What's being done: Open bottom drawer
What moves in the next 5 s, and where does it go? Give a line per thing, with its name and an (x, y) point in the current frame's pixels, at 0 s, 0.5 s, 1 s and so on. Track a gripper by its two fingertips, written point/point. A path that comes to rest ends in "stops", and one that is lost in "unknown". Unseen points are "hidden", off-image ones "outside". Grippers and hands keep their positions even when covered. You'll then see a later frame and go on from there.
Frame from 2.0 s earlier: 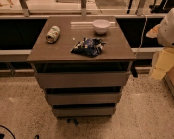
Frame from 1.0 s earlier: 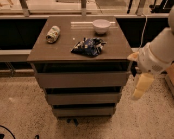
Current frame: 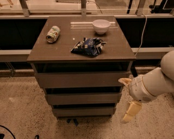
robot gripper with yellow fingers: (119, 80)/(124, 122) (111, 85)/(116, 124) (104, 89)/(108, 126) (99, 94)/(103, 129) (99, 100)/(104, 133) (100, 106)/(104, 136) (102, 111)/(105, 138) (101, 110)/(104, 138) (99, 108)/(102, 135) (98, 107)/(100, 132) (97, 106)/(98, 130)

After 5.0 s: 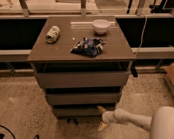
grey-brown wooden drawer: (84, 111) (84, 111) (84, 111) (84, 111) (84, 111) (84, 112) (84, 113) (84, 114) (84, 115) stops
robot gripper with yellow fingers: (97, 106)/(98, 130) (97, 104)/(98, 127) (97, 103)/(97, 123) (95, 104)/(95, 120) (95, 105)/(94, 121) (94, 107)/(94, 123) (94, 108)/(94, 124) (93, 109)/(95, 129) (93, 110)/(96, 133) (92, 112)/(94, 128) (90, 115)/(92, 129)

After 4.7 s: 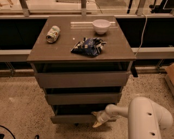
grey-brown wooden drawer: (84, 115) (84, 116) (84, 118) (84, 120) (84, 121) (84, 121) (84, 121) (84, 122) (84, 124) (85, 126) (85, 126)
robot gripper with yellow fingers: (91, 113)/(93, 127) (89, 116)/(92, 130) (86, 120)/(91, 134) (87, 125)/(92, 138) (86, 122)/(94, 138) (87, 120)/(97, 138) (88, 124)/(95, 138) (89, 128)/(93, 138) (88, 132)/(93, 138) (88, 136)/(94, 138) (92, 128)/(103, 138)

